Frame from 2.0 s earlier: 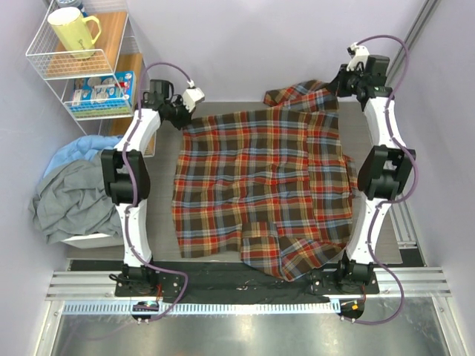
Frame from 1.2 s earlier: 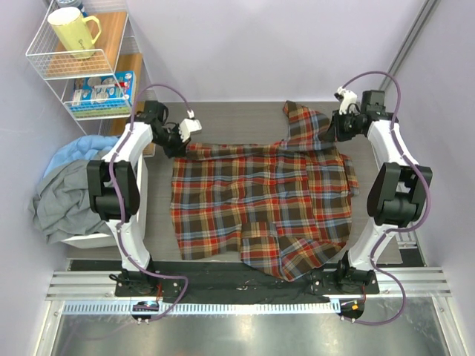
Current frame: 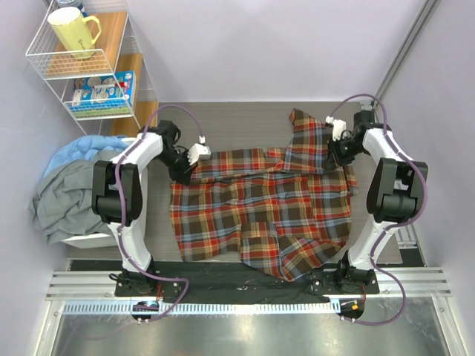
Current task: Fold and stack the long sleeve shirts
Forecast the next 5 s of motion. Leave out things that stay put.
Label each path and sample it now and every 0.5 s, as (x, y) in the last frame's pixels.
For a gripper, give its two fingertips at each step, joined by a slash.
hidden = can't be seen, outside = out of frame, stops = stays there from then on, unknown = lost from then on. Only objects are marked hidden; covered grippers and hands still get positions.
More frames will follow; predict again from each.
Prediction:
robot's left gripper: (189, 184)/(189, 185) (187, 162)/(190, 167) (185, 174)/(189, 178) (188, 166)/(196, 174) (188, 152)/(200, 164) (182, 150)/(195, 159) (184, 157)/(196, 168) (213, 171)/(217, 187) (238, 170)/(236, 188) (230, 168)/(230, 187) (231, 168)/(232, 187)
robot's right gripper: (327, 169)/(327, 169) (328, 161)/(335, 159) (327, 176)/(333, 175) (324, 150)/(340, 150) (318, 125)/(334, 126) (311, 131)/(311, 131) (264, 200)/(271, 188) (281, 175)/(289, 170) (276, 174)/(283, 172) (252, 182)/(262, 182) (251, 189)/(251, 189)

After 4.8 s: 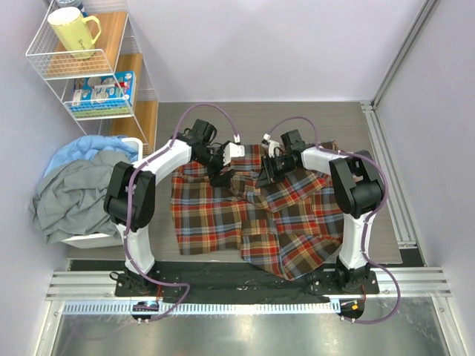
robot's left gripper: (230, 168)/(231, 187) (235, 172)/(235, 191) (239, 185)/(238, 200) (242, 188)/(242, 189) (249, 186)/(249, 186) (291, 197)/(291, 197) (299, 193)/(299, 193) (246, 146)/(246, 146) (221, 165)/(221, 165) (200, 163)/(208, 164) (200, 188)/(206, 192)
robot's right gripper: (255, 187)/(258, 187) (247, 189)/(247, 189) (250, 188)/(250, 188) (251, 188)/(251, 188) (269, 163)/(279, 156) (279, 166)/(287, 163) (281, 185)/(288, 183) (304, 164)/(316, 160) (307, 169)/(319, 165) (311, 163)/(323, 159) (311, 181)/(320, 177)

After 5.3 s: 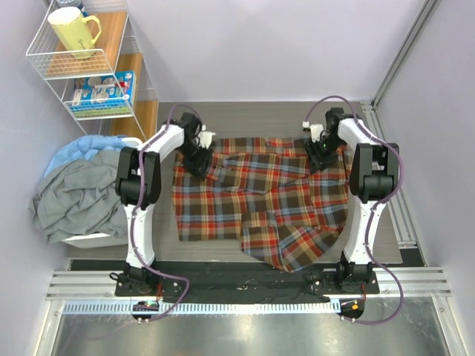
plaid long sleeve shirt: (264, 195) (266, 169) (266, 169) (266, 168) (266, 168) (266, 171) stops
robot's left gripper: (197, 177)/(204, 179) (215, 160)/(223, 167) (262, 188)/(266, 201) (263, 190)/(264, 198) (262, 214)/(259, 220) (222, 205)/(222, 217) (208, 209)/(210, 221) (203, 207)/(205, 219) (202, 207)/(204, 220) stops
robot's right gripper: (312, 174)/(320, 171) (311, 165)/(323, 160) (315, 200)/(325, 193) (316, 214)/(326, 202) (321, 215)/(330, 202) (328, 230)/(331, 215) (321, 227)/(321, 218) (320, 224)/(320, 224) (318, 232)/(321, 216) (315, 226)/(316, 222) (316, 223)/(316, 223)

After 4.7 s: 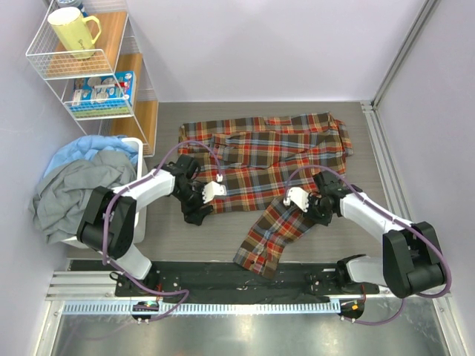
plaid long sleeve shirt: (267, 174) (267, 174) (266, 176) (264, 180) (262, 165) (261, 160) (260, 158) (260, 156) (260, 151) stops
robot's left gripper: (199, 211)/(201, 224) (201, 211)/(202, 223) (196, 219)/(196, 219) (191, 205)/(191, 205) (191, 175)/(191, 175) (188, 167)/(188, 167) (189, 161)/(189, 161) (188, 158)/(188, 159) (187, 154)/(187, 154) (186, 149)/(186, 149) (185, 142)/(185, 142)
robot's right gripper: (315, 222)/(315, 222) (319, 223)/(319, 223) (323, 224)/(323, 224) (321, 198)/(321, 198) (317, 152)/(317, 152) (318, 132)/(318, 131) (322, 125)/(322, 125) (320, 120)/(320, 120) (322, 108)/(322, 108) (320, 111)/(320, 111) (321, 106)/(321, 106)

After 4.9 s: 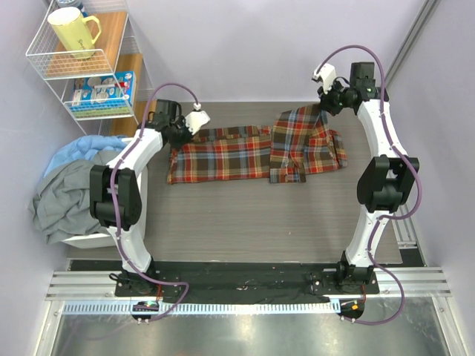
robot's left gripper: (185, 143)/(185, 143) (186, 139)/(186, 140) (186, 143)/(186, 144) (187, 144)/(187, 144) (180, 150)/(191, 160) (171, 166)/(184, 172) (168, 166)/(182, 170) (170, 169)/(182, 170) (178, 171)/(179, 171) (176, 174)/(177, 174) (172, 173)/(178, 174)
robot's right gripper: (320, 106)/(321, 106) (321, 105)/(321, 105) (313, 112)/(313, 112) (312, 117)/(315, 114) (330, 136)/(342, 131) (323, 149)/(335, 149) (323, 153)/(331, 153) (322, 154)/(329, 155) (328, 157)/(328, 157) (331, 166)/(331, 166) (330, 168)/(336, 168)

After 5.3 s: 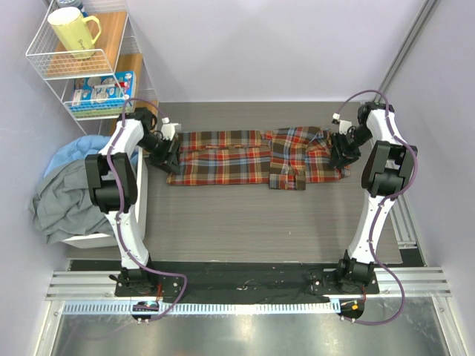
robot's left gripper: (170, 172)/(180, 173) (173, 173)/(181, 173) (177, 173)/(177, 173) (176, 177)/(177, 177) (174, 174)/(174, 174) (173, 182)/(173, 182) (166, 168)/(179, 173) (171, 150)/(184, 157) stops
robot's right gripper: (330, 168)/(337, 169) (331, 168)/(335, 169) (335, 172)/(335, 172) (339, 176)/(339, 176) (341, 183)/(342, 183) (341, 185)/(342, 185) (337, 172)/(349, 171) (312, 185)/(322, 178) (295, 201)/(301, 190) (299, 196)/(300, 195) (284, 175)/(285, 173)

